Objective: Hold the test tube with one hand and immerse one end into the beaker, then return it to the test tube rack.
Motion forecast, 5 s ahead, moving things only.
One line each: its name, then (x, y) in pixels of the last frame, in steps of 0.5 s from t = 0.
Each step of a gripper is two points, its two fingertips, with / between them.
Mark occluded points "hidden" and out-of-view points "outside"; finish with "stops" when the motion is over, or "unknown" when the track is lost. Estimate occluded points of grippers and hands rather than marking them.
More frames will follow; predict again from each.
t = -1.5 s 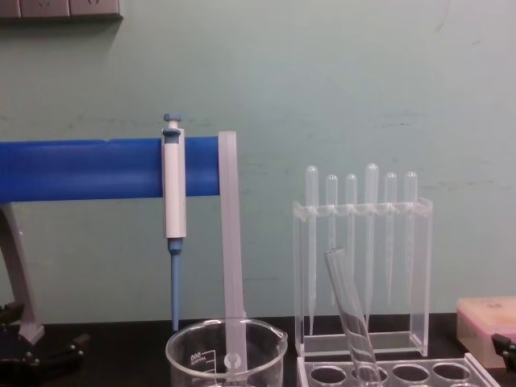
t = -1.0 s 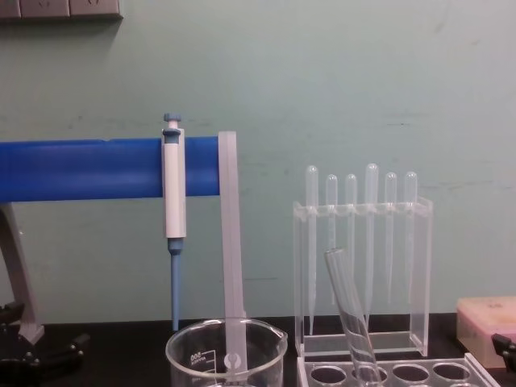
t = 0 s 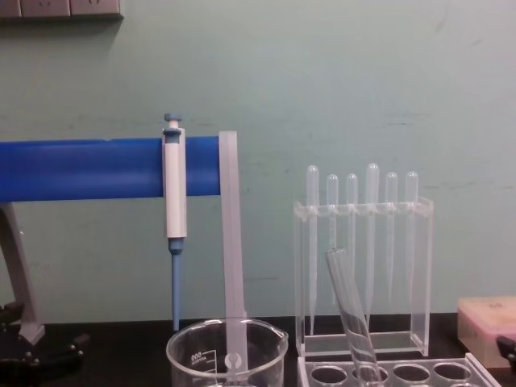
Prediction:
glass test tube: (361, 352) (361, 352) (361, 352) (361, 352) (361, 352) (362, 348) (362, 302) (361, 227) (313, 190) (247, 213) (227, 266)
robot's right gripper: (504, 344)/outside (505, 341)/outside (366, 302)/(412, 267) (311, 298)/(353, 270) (307, 301)/(337, 280) (325, 284)/(336, 276) (339, 219)/(350, 214) (346, 140)/(358, 138) (290, 97)/(303, 96) (210, 133)/(225, 130) (201, 190)/(215, 184)

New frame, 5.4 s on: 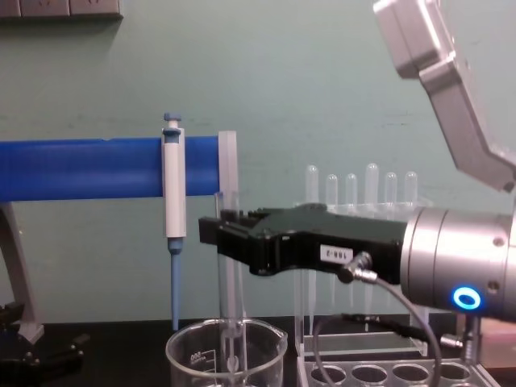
glass test tube: (231, 306) (228, 335) (234, 343) stops
robot's right gripper: (209, 230)/(223, 223) (205, 262)/(219, 254) (212, 271)/(226, 263) stops

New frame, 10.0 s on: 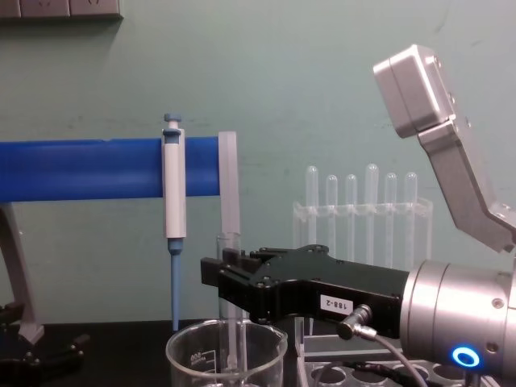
glass test tube: (233, 342) (233, 342) (233, 342) (234, 330) (251, 229) (300, 184) (365, 245) (375, 274) (379, 297) (378, 329) (377, 352)
robot's right gripper: (210, 270)/(225, 262) (210, 270)/(225, 262) (210, 270)/(225, 262) (215, 253)/(229, 246) (213, 130)/(228, 127) (301, 86)/(315, 85) (348, 167)/(361, 163) (357, 197)/(370, 192) (361, 217)/(374, 213) (361, 254)/(373, 248) (357, 285)/(369, 277)

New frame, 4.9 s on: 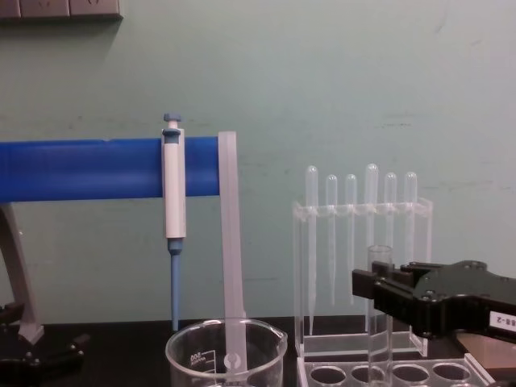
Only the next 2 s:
glass test tube: (381, 351) (360, 356) stops
robot's right gripper: (361, 282)/(373, 275) (343, 277)/(372, 258) (410, 222)/(471, 203) outside (512, 307)/outside

